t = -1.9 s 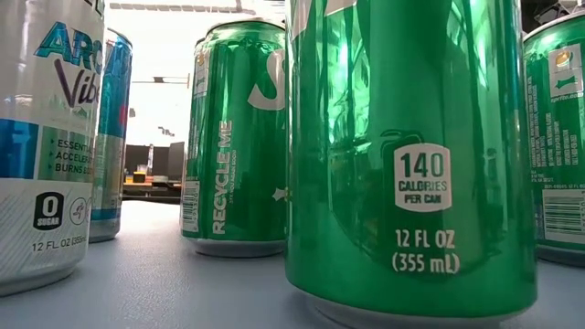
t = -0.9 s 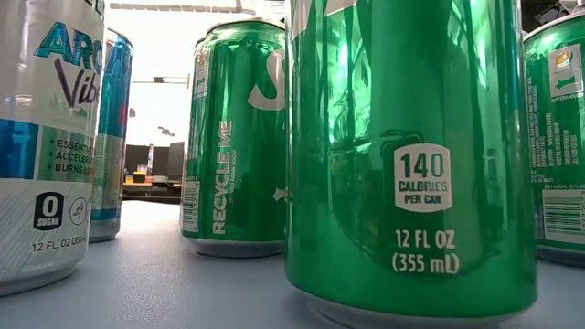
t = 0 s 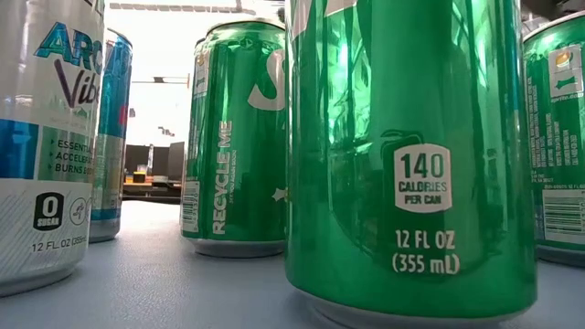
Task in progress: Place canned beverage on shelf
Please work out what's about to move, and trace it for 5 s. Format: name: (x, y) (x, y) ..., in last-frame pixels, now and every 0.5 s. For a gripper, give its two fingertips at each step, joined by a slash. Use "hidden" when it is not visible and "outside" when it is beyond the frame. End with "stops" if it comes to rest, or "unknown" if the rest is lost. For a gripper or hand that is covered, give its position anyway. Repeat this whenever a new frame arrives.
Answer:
robot's left gripper: outside outside (222, 4)/outside outside outside outside outside outside outside outside outside
robot's right gripper: (272, 50)/(289, 60) (308, 7)/(321, 19) (318, 29)/(326, 45) outside/(370, 6) outside/(402, 9) outside/(407, 33) (414, 32)/(419, 67) (410, 60)/(420, 89) (415, 86)/(424, 100) (403, 10)/(408, 29) outside

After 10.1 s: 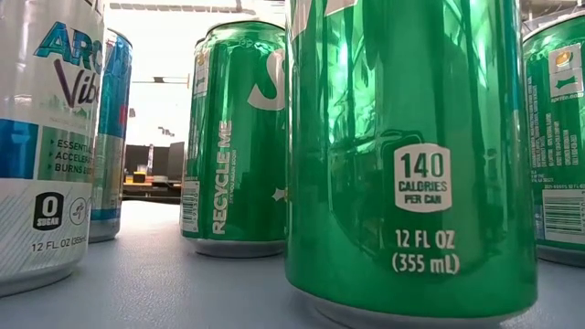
robot's right gripper: outside outside outside outside outside outside outside (303, 28)/(302, 35) (326, 41)/(323, 48) (308, 49)/(307, 56) (332, 38)/(335, 44)

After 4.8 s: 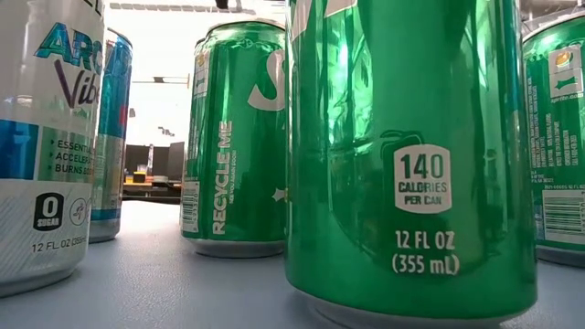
robot's right gripper: (324, 41)/(326, 47) (318, 48)/(320, 54) (307, 64)/(308, 69) (306, 72)/(308, 76) (305, 68)/(306, 71) (303, 67)/(305, 71) (298, 70)/(300, 74) (297, 72)/(299, 77) (296, 72)/(298, 76) (294, 75)/(296, 79) (293, 75)/(297, 84)

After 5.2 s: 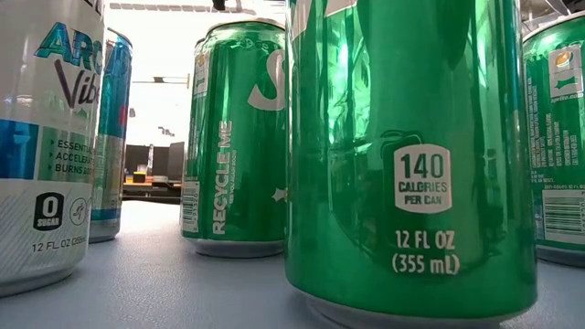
robot's right gripper: (292, 75)/(297, 84) (302, 57)/(306, 67) (360, 19)/(360, 36) outside/(413, 12) outside outside outside outside/(224, 33) (209, 46)/(229, 72) (210, 50)/(227, 75) (201, 68)/(217, 88)

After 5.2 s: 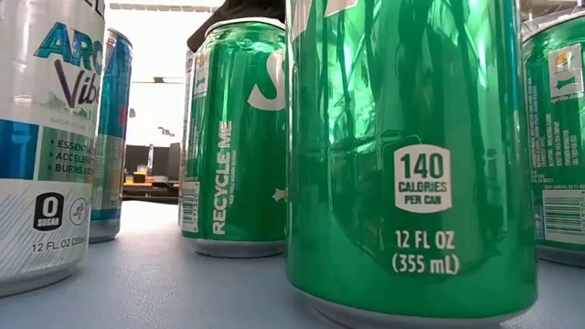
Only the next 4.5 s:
silver and orange slim can: (217, 130) (196, 33) hidden hidden hidden hidden hidden hidden hidden hidden
robot's right gripper: (205, 69)/(217, 84) outside outside outside outside outside outside outside outside outside

